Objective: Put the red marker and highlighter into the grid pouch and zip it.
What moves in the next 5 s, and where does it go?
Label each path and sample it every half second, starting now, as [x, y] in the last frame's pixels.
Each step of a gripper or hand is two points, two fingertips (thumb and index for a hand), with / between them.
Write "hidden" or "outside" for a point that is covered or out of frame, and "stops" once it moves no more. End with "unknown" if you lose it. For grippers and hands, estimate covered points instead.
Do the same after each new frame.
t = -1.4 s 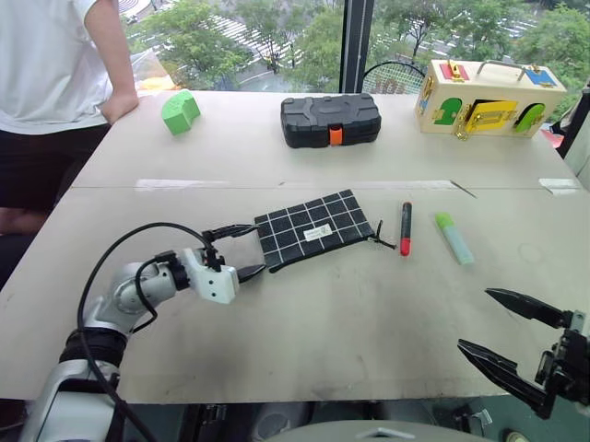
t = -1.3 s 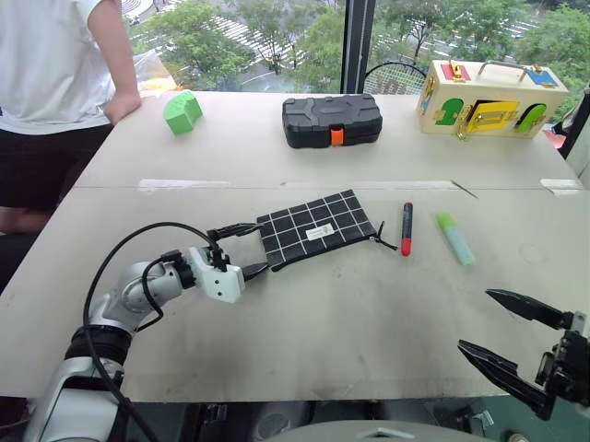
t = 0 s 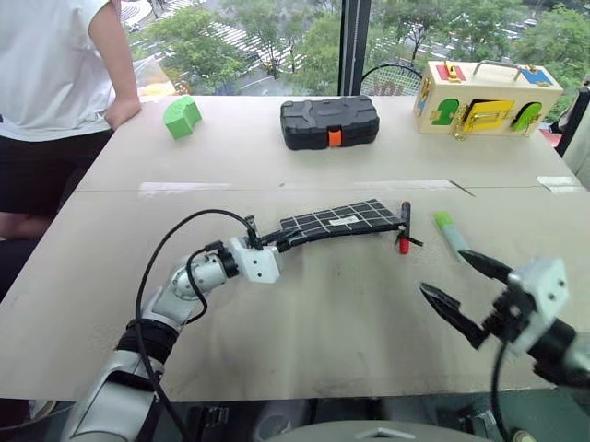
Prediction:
black grid-pattern zipper pouch: [340, 221] [336, 219] [334, 218] [332, 217] [334, 226] [338, 238] [341, 237] [345, 236] [351, 231] [355, 227] [359, 224]
left gripper: [297, 230]/[301, 236] [294, 219]/[297, 225] [292, 219]/[295, 225] [290, 219]/[293, 225] [294, 239]/[296, 244] [303, 260]/[305, 264] [312, 258]/[313, 262] [312, 257]/[314, 261] [317, 250]/[319, 255] [320, 244]/[322, 249] [323, 239]/[325, 243]
right gripper: [458, 251]/[419, 285] [432, 237]/[401, 260] [411, 236]/[389, 250] [389, 235]/[376, 240] [392, 236]/[389, 240] [394, 244]/[391, 249] [382, 250]/[379, 254] [360, 256]/[358, 260] [344, 261]/[342, 265] [338, 261]/[336, 265] [332, 260]/[329, 264]
human hand: [105, 116]/[114, 130] [103, 114]/[112, 129] [98, 115]/[107, 129] [93, 115]/[102, 130] stops

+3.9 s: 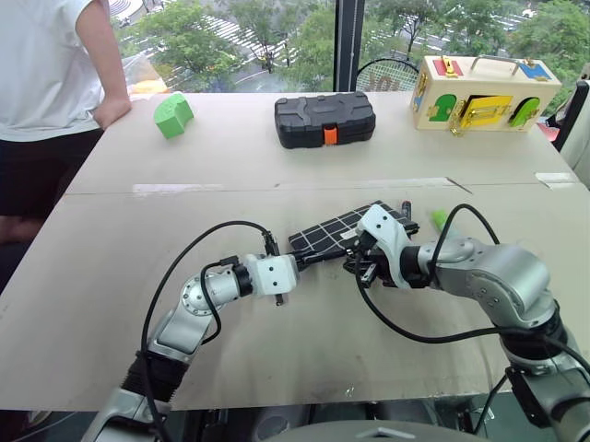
black grid-pattern zipper pouch: [350, 231] [354, 228] [358, 225] [361, 223] [355, 215] [354, 221] [352, 228] [350, 228] [323, 210] [318, 211] [328, 216]
left gripper: [316, 251]/[318, 256] [319, 246]/[321, 250] [322, 240]/[324, 244] [320, 232]/[323, 237] [313, 225]/[314, 230] [311, 227]/[313, 232] [313, 231]/[315, 236] [313, 233]/[314, 238] [292, 230]/[295, 236] [287, 233]/[290, 238] [296, 234]/[299, 240]
right gripper: [346, 262]/[343, 265] [340, 261]/[337, 265] [333, 260]/[331, 264] [334, 249]/[328, 263] [367, 227]/[360, 234] [372, 213]/[371, 219] [360, 223]/[361, 233] [356, 222]/[360, 240] [402, 215]/[385, 229] [408, 222]/[399, 232] [403, 226]/[399, 234]

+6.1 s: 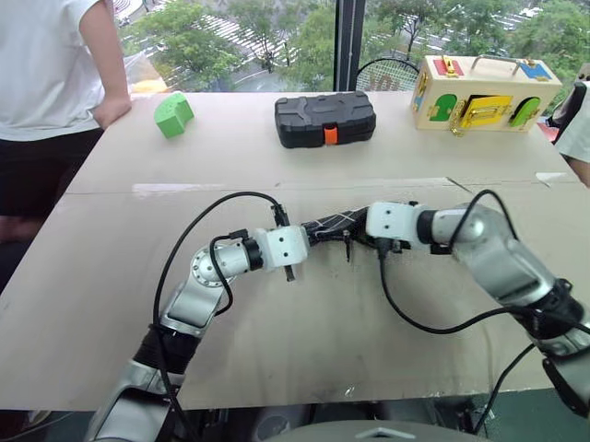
black grid-pattern zipper pouch: [360, 227] [358, 221] [357, 217] [356, 214] [360, 220] [361, 224] [362, 223] [363, 223] [364, 222] [360, 218] [356, 217]
green highlighter: hidden [445, 235] [437, 234] [430, 233] [379, 226] [369, 224] [369, 222] [368, 219] [368, 216] hidden hidden
right gripper: [355, 224]/[356, 236] [385, 223]/[384, 237] [414, 229]/[410, 244] [443, 235]/[436, 250] [395, 221]/[392, 238] [388, 211]/[379, 242] [386, 213]/[375, 245] [377, 221]/[370, 240] [369, 229]/[366, 235] [382, 228]/[373, 239] [367, 232]/[354, 249]
human hand: [94, 114]/[102, 129] [91, 116]/[96, 130] [94, 117]/[93, 129] [96, 119]/[89, 129] [46, 127]/[37, 134] [67, 145]/[56, 153] [87, 155]/[73, 165] [96, 148]/[83, 161] [105, 141]/[94, 156] [103, 136]/[94, 151] [95, 127]/[90, 142]

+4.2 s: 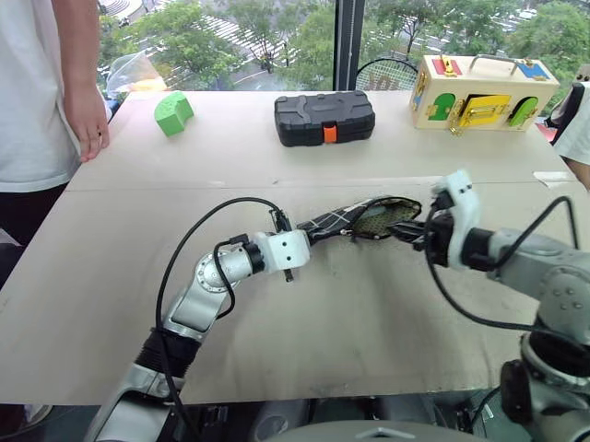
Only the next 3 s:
right gripper: [389, 225]/[386, 229] [377, 230]/[365, 245] [358, 233]/[349, 245] [348, 234]/[346, 239] [375, 228]/[373, 232] [436, 212]/[434, 216] [455, 213]/[447, 219]
human hand: [109, 140]/[97, 156] [100, 133]/[92, 148] [94, 121]/[90, 134] [82, 124]/[78, 134] [73, 123]/[69, 134] [62, 116]/[57, 129] [58, 112]/[53, 127]

